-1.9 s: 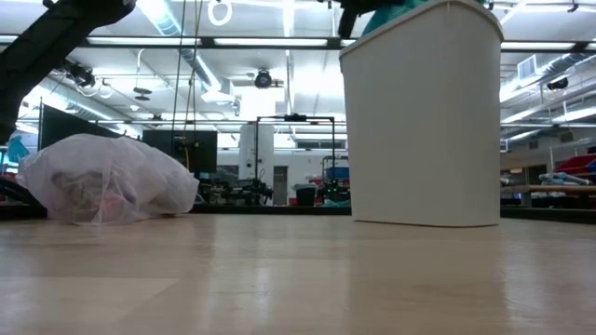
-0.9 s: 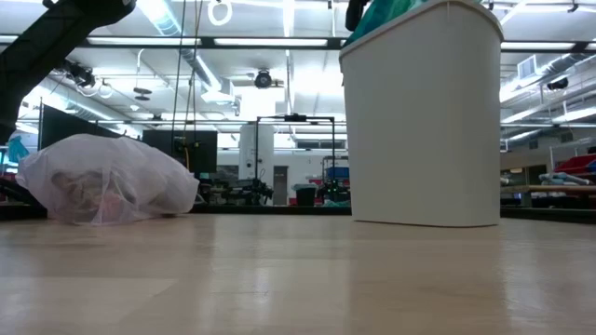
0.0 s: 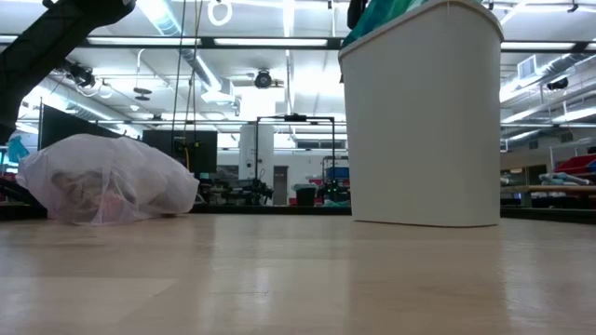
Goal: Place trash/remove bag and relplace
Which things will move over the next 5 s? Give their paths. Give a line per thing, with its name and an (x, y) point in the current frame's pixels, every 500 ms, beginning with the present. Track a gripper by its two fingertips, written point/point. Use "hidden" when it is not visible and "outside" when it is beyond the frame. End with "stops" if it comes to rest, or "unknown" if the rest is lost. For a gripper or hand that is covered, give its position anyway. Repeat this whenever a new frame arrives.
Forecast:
green plastic trash bag: (408, 23) (406, 25) (406, 26) (405, 27) (405, 28) (405, 33) (406, 38) (408, 39) (408, 39) (410, 37) (417, 30)
robot's left gripper: outside outside outside outside outside (394, 14)/(394, 14) (401, 25)/(401, 25) (404, 21)/(404, 20) (408, 17)/(408, 17) (404, 25)/(404, 25) (413, 1)/(413, 0)

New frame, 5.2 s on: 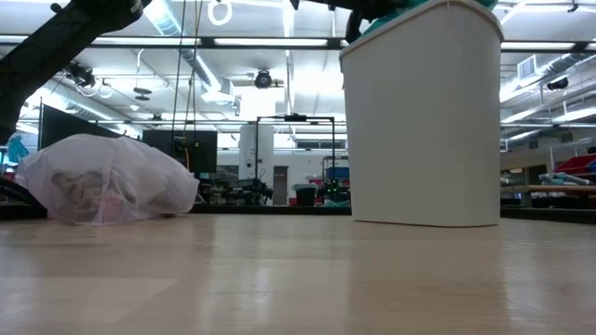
green plastic trash bag: (419, 28) (419, 28) (419, 28) (421, 25) (419, 25) (423, 21) (428, 17) (421, 20) (415, 22) stops
robot's left gripper: (413, 1)/(413, 1) (413, 2)/(414, 2) (414, 1)/(414, 0) outside outside outside outside outside outside outside outside
robot's right gripper: outside outside outside outside outside outside (500, 6)/(500, 6) outside outside outside (424, 1)/(421, 1)

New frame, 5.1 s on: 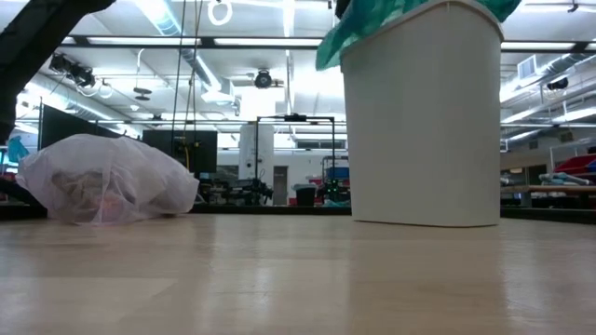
green plastic trash bag: (411, 20) (413, 19) (414, 17) (416, 16) (443, 16) (454, 17) (456, 19) (452, 20) (428, 29) (408, 36) (410, 33)
white trash bin: (422, 116) (422, 116) (422, 116) (422, 116) (422, 116) (422, 116) (422, 116) (422, 116) (410, 119) (398, 122) (398, 123)
robot's left gripper: outside outside outside outside outside outside outside outside (347, 32)/(347, 31) (310, 80)/(311, 80) (331, 56)/(331, 56)
robot's right gripper: (419, 1)/(418, 1) outside (469, 0)/(469, 0) (471, 6)/(471, 6) (508, 26)/(508, 26) (518, 34)/(518, 34) (527, 56)/(527, 56) (529, 49)/(529, 49) (506, 67)/(506, 67) (481, 70)/(481, 70) (473, 68)/(477, 71)

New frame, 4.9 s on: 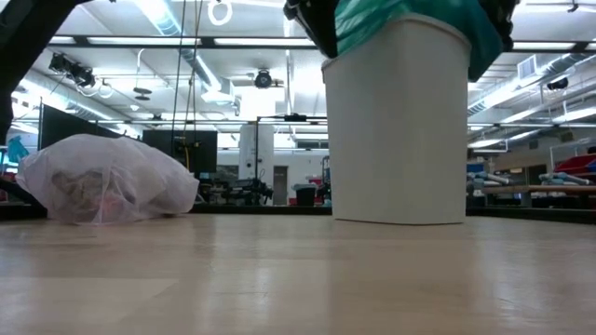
robot's left gripper: (332, 56)/(333, 56) (315, 68)/(315, 68) (318, 71)/(318, 71) (317, 65)/(317, 65) (307, 77)/(307, 77) (325, 80)/(326, 80) (330, 85)/(330, 84) (325, 99)/(325, 99) (330, 106)/(331, 106) (345, 66)/(345, 66) (363, 58)/(363, 58)
robot's right gripper: (472, 68)/(474, 70) (472, 49)/(478, 56) (476, 38)/(481, 49) (472, 25)/(475, 39) (457, 24)/(461, 35) (480, 33)/(482, 44) (478, 26)/(479, 39) (461, 37)/(462, 49) (452, 27)/(454, 36) (459, 18)/(460, 27) outside

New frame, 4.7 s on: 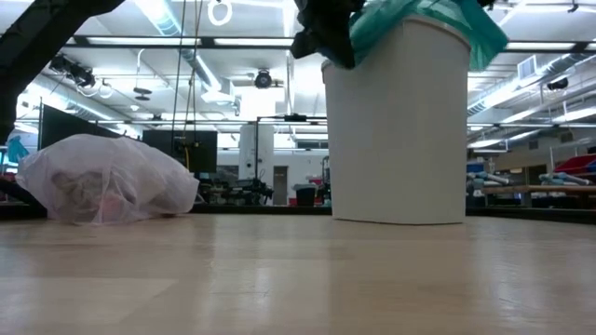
green plastic trash bag: (422, 33) (424, 34) (423, 34) (419, 34) (417, 34) (420, 35) (419, 39) (416, 47) stops
robot's left gripper: (349, 65)/(349, 65) (365, 57)/(365, 56) (365, 57)/(365, 57) (361, 59)/(361, 59) (362, 58)/(363, 58) (363, 55)/(363, 55) (364, 55)/(364, 54) (356, 79)/(356, 79) (359, 88)/(359, 88) (362, 83)/(365, 81) (363, 82)/(368, 80)
robot's right gripper: outside/(466, 6) outside outside outside outside outside outside (473, 34)/(473, 34) (460, 25)/(460, 25) (489, 14)/(481, 18) outside

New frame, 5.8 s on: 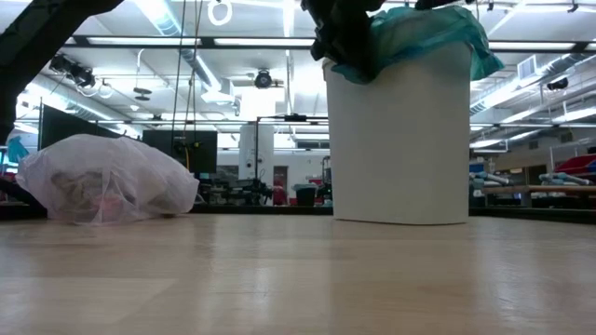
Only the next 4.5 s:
robot's left gripper: (367, 79)/(371, 76) (372, 76)/(378, 72) (376, 67)/(383, 58) (370, 55)/(378, 39) (370, 42)/(377, 23) outside outside outside (348, 12)/(365, 5) (365, 9)/outside
robot's right gripper: outside (417, 8)/(417, 8) (417, 9)/(417, 9) (418, 9)/(418, 9) (418, 11)/(418, 11) outside outside outside stops

